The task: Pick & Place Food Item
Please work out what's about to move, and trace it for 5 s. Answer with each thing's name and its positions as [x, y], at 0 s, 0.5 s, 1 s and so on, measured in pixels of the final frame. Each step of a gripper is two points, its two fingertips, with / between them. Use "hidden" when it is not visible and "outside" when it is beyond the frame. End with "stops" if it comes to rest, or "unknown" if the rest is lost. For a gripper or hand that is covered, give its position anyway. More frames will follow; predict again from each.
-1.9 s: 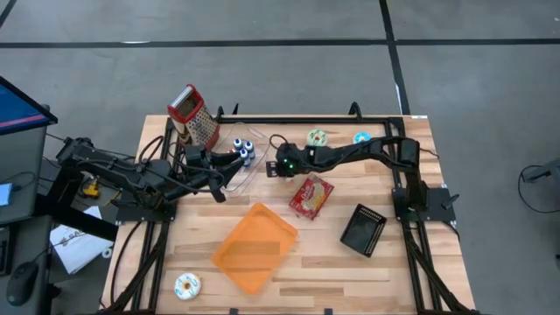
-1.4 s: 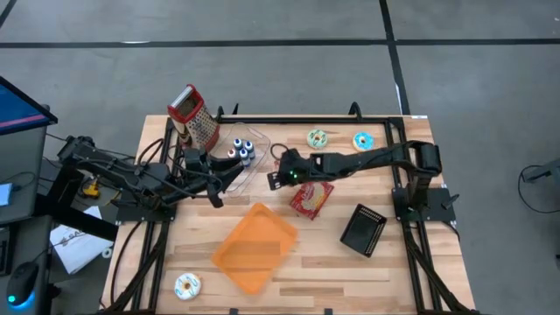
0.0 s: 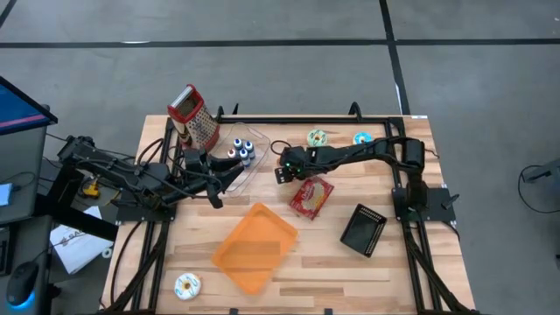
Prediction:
small pink bottle: hidden hidden [286, 180] [295, 196] [306, 217] [302, 218] [302, 213] [303, 207] [294, 193] hidden hidden
robot's left gripper: [242, 160]/[244, 167] [241, 159]/[244, 166] [243, 167]/[245, 175] [245, 185]/[247, 195] [288, 209]/[290, 219] [299, 203]/[299, 203] [296, 208]/[296, 208] [290, 201]/[290, 201] [261, 180]/[261, 180] [253, 179]/[253, 179] [253, 179]/[253, 179]
robot's right gripper: [285, 176]/[295, 174] [286, 179]/[295, 176] [292, 187]/[296, 185] [313, 205]/[316, 202] [322, 232]/[325, 229] [313, 232]/[316, 229] [306, 212]/[309, 209] [304, 198]/[307, 194] [297, 180]/[301, 176] [282, 181]/[285, 177] [281, 183]/[284, 179]

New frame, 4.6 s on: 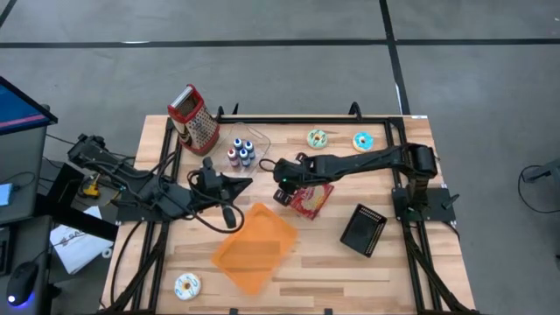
robot's left gripper: [253, 179]/[253, 179] [253, 179]/[253, 179] [253, 179]/[253, 179] [252, 178]/[253, 180] [247, 198]/[249, 208] [270, 182]/[269, 193] [282, 175]/[280, 189] stops
robot's right gripper: [281, 182]/[284, 178] [281, 182]/[284, 178] [280, 184]/[284, 177] [276, 177]/[281, 169] [300, 159]/[307, 152] [327, 167]/[335, 162] [337, 174]/[345, 171] [342, 176]/[350, 172] stops

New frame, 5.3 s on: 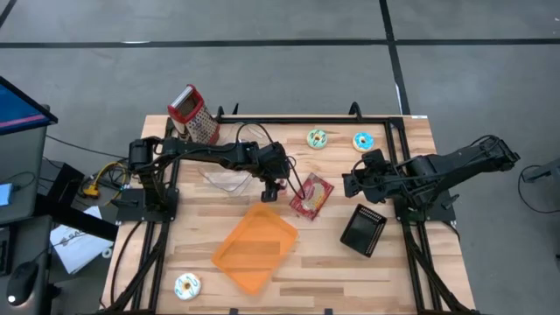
small pink bottle: [282, 187] [278, 181] [260, 168] hidden hidden hidden hidden hidden hidden hidden hidden
robot's left gripper: [284, 180]/[284, 189] [286, 174]/[287, 180] [251, 159]/[254, 164] [223, 157]/[228, 161] [229, 163]/[233, 166] [232, 166]/[236, 168] [231, 164]/[236, 167] [231, 163]/[237, 167] [233, 162]/[240, 166] [232, 161]/[240, 166] [230, 158]/[240, 163]

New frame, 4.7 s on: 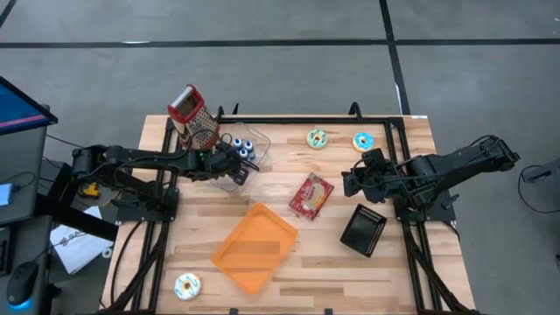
robot's left gripper: [231, 160]/[239, 165] [228, 153]/[238, 158] [239, 146]/[245, 156] [237, 204]/[236, 216] [201, 240]/[199, 253] [176, 259]/[175, 273] [176, 271]/[176, 284] [183, 268]/[185, 281] [185, 273]/[186, 285] [185, 274]/[186, 282] [195, 280]/[195, 281]
robot's right gripper: [343, 173]/[351, 169] [343, 173]/[351, 169] [342, 173]/[350, 169] [342, 173]/[350, 169] [341, 175]/[348, 171] [341, 189]/[348, 185] [341, 192]/[348, 188] stops

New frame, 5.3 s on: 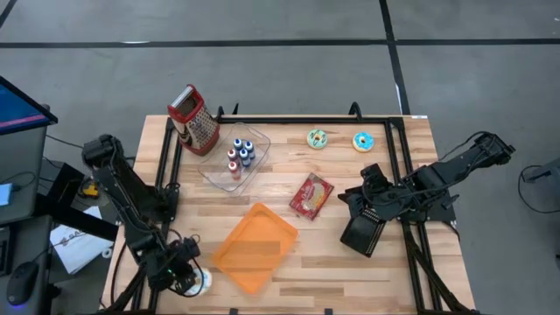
white frosted donut: [198, 282] [243, 236] [288, 190] [311, 169] [318, 165] stops
robot's left gripper: [194, 276]/[195, 277] [217, 272]/[217, 273] [282, 179]/[283, 181] [312, 168]/[313, 170] [311, 162]/[313, 163] [311, 163]/[313, 164] [308, 160]/[310, 161] stops
robot's right gripper: [339, 196]/[345, 191] [338, 195]/[344, 190] [336, 193]/[340, 186] [329, 179]/[334, 172] [328, 181]/[332, 174] [328, 177]/[333, 170] [330, 179]/[335, 172] [325, 173]/[330, 166] [322, 169]/[327, 162] [323, 168]/[325, 165] [324, 171]/[326, 168]

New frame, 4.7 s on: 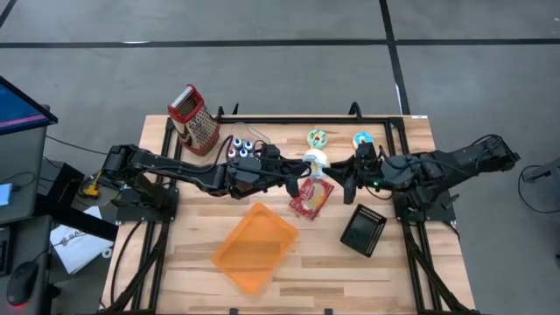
white frosted donut: [316, 164] [317, 164] [320, 171] [347, 203] [367, 222] [367, 226] [365, 222] stops
robot's left gripper: [309, 161]/[310, 162] [306, 156]/[313, 162] [289, 142]/[299, 150] [269, 138]/[278, 146] [272, 154]/[279, 159] [273, 155]/[279, 161] [273, 158]/[279, 163] stops
robot's right gripper: [323, 169]/[325, 166] [324, 169]/[326, 166] [325, 172]/[327, 169] [351, 205]/[353, 203] [371, 223]/[373, 221] [371, 227]/[373, 226] [369, 223]/[371, 221] [369, 221]/[372, 219] [372, 222]/[374, 220] [370, 222]/[374, 218] [367, 221]/[375, 214]

